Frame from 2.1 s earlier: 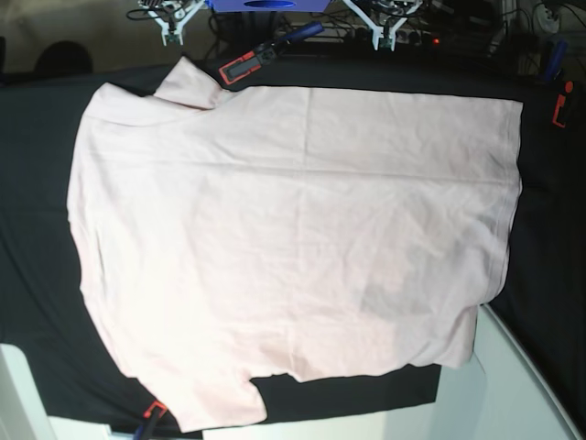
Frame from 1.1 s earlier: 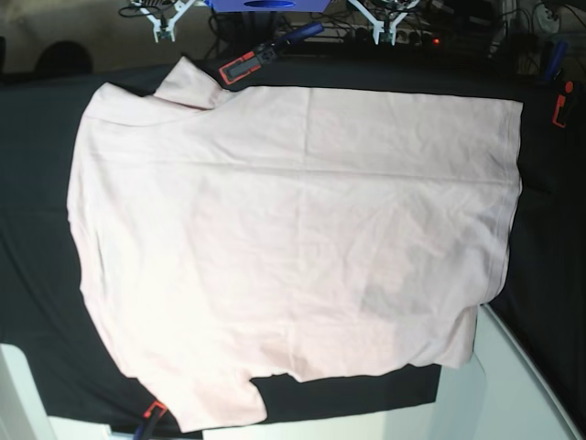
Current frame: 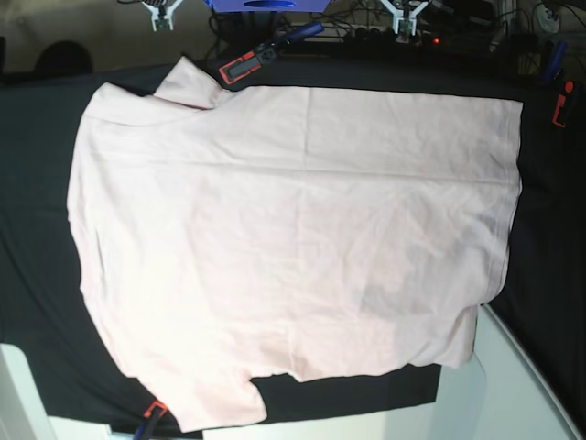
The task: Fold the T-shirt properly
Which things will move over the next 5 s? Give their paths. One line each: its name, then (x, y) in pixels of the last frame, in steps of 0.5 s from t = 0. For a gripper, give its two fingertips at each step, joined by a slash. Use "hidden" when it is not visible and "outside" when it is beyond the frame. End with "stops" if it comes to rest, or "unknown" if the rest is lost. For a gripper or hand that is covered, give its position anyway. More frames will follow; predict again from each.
robot's left gripper: outside outside (471, 10)/(471, 10) (524, 34)/(523, 34) (577, 72)/(560, 75) (558, 72)/(542, 73) (564, 86)/(551, 91) (532, 101)/(520, 104) (548, 98)/(536, 103) (541, 107)/(529, 112) (517, 115)/(504, 119)
robot's right gripper: outside outside (94, 2)/(93, 2) (54, 43)/(53, 43) (75, 93)/(74, 93) (106, 99)/(69, 98) (106, 106)/(69, 104) (132, 96)/(94, 97) stops

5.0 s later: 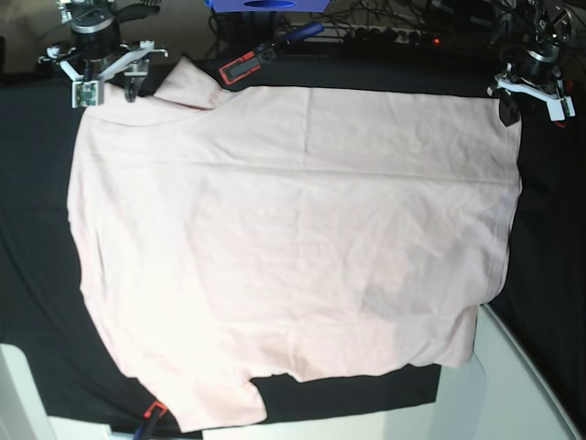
pale pink T-shirt: (282, 236) (282, 236) (282, 236) (282, 236) (282, 236) (282, 236) (282, 236) (281, 229) (280, 231) (277, 242) (275, 251)
robot's left gripper: (517, 115)/(504, 119) (511, 115)/(508, 116) (510, 114)/(508, 114) (510, 114)/(508, 114) (510, 114)/(508, 114) (510, 114)/(508, 114) (510, 113)/(508, 114) (521, 105)/(519, 105) (525, 121)/(523, 121) (537, 152)/(536, 152) (544, 177)/(541, 177)
robot's right gripper: (131, 96)/(94, 96) (131, 95)/(94, 96) (127, 114)/(96, 106) (109, 111)/(86, 99) (112, 100)/(92, 87) (121, 99)/(108, 93) (116, 92)/(115, 92) (83, 92)/(83, 91) (67, 114)/(66, 114) (56, 156)/(56, 156) (64, 178)/(63, 178)

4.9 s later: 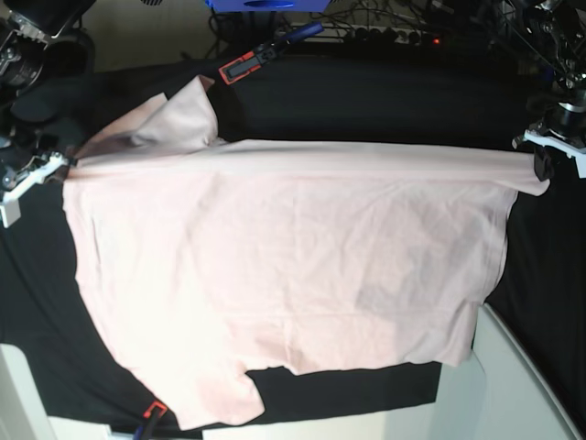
pale pink T-shirt: (275, 252) (277, 247) (277, 247) (277, 247) (277, 247) (276, 248) (276, 254) (275, 261) (275, 269) (275, 275) (275, 277)
robot's left gripper: (543, 172)/(541, 173) (521, 188)/(519, 188) (521, 178)/(518, 178) (520, 175)/(518, 175) (521, 175)/(518, 176) (521, 175)/(518, 176) (524, 179)/(522, 179) (529, 195)/(527, 196) (531, 206)/(529, 207) (528, 230)/(526, 231) (518, 240)/(516, 241)
robot's right gripper: (63, 172)/(62, 172) (59, 191)/(59, 191) (95, 151)/(62, 145) (137, 153)/(106, 151) (128, 148)/(99, 144) (143, 145)/(127, 145) (138, 167)/(137, 167) (122, 196)/(122, 196) (102, 224)/(101, 224) (94, 249)/(93, 249) (95, 252)/(94, 252)

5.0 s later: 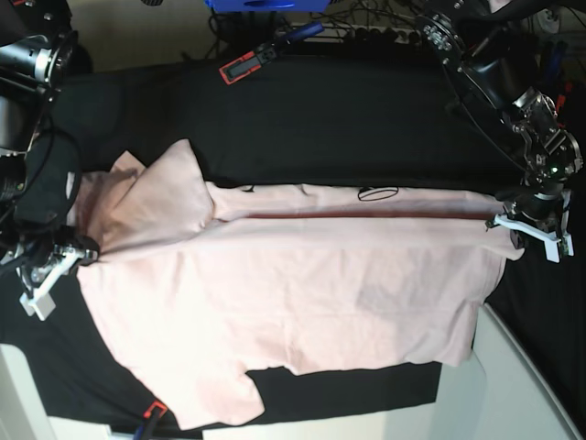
robot's left gripper: (518, 240)/(516, 241) (510, 239)/(508, 240) (525, 271)/(503, 283) (508, 190)/(508, 190) (502, 167)/(501, 167) (502, 167)/(502, 167) (501, 166)/(501, 166) (501, 166)/(501, 166) (511, 160)/(511, 160) (509, 152)/(509, 152) (508, 152)/(508, 152)
robot's right gripper: (95, 252)/(94, 252) (93, 266)/(92, 266) (103, 281)/(73, 273) (107, 197)/(84, 189) (128, 178)/(104, 167) (123, 186)/(108, 179) (128, 186)/(124, 185) (125, 228)/(124, 227) (142, 294)/(142, 293) (143, 341)/(142, 340) (155, 353)/(155, 353)

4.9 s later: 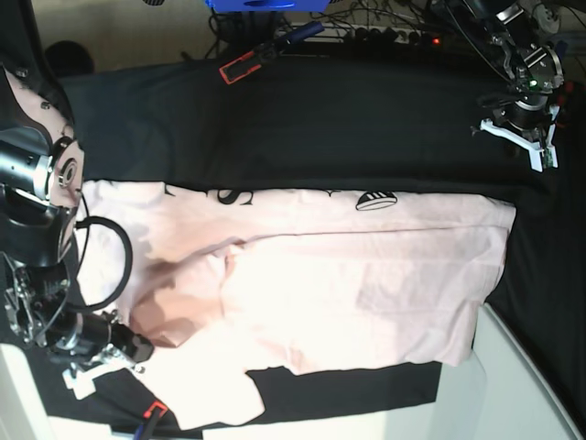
robot's left gripper: (508, 151)/(508, 151) (507, 149)/(507, 149) (507, 149)/(507, 149) (508, 150)/(508, 151) (511, 145)/(511, 145) (511, 146)/(511, 146) (520, 150)/(498, 156) (531, 177)/(504, 192) (517, 192)/(492, 210) (512, 201)/(490, 221) (494, 213)/(489, 218)
robot's right gripper: (149, 351)/(148, 351) (163, 358)/(162, 357) (132, 363)/(110, 344) (61, 230)/(61, 199) (70, 201)/(71, 171) (103, 216)/(101, 187) (108, 197)/(108, 196) (110, 195)/(110, 194) stops

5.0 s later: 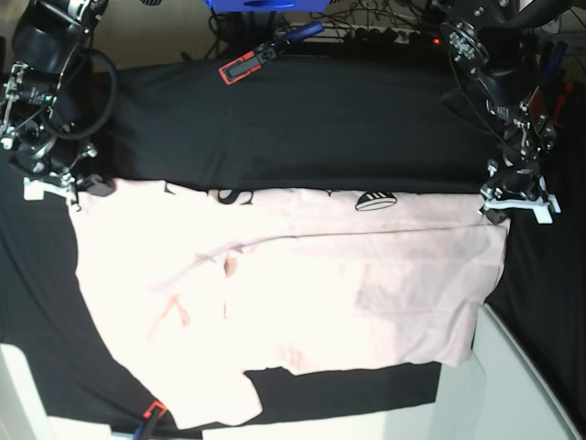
pale pink T-shirt: (274, 284) (264, 279) (255, 270) (245, 254) (238, 238) (234, 220) (233, 214) stops
robot's left gripper: (494, 213)/(489, 218) (486, 207)/(485, 208) (465, 194)/(463, 195) (470, 155)/(469, 156) (465, 148)/(464, 148) (464, 117)/(463, 117) (465, 116)/(463, 116) (465, 110)/(463, 111) (525, 96)/(512, 102) (518, 184)/(501, 188) (495, 207)/(478, 207)
robot's right gripper: (111, 192)/(110, 191) (97, 191)/(97, 190) (65, 178)/(65, 177) (56, 165)/(56, 164) (51, 144)/(51, 143) (43, 131)/(42, 131) (44, 123)/(44, 122) (44, 127)/(43, 121) (18, 124)/(18, 102) (39, 246)/(24, 230) (73, 263)/(43, 253)

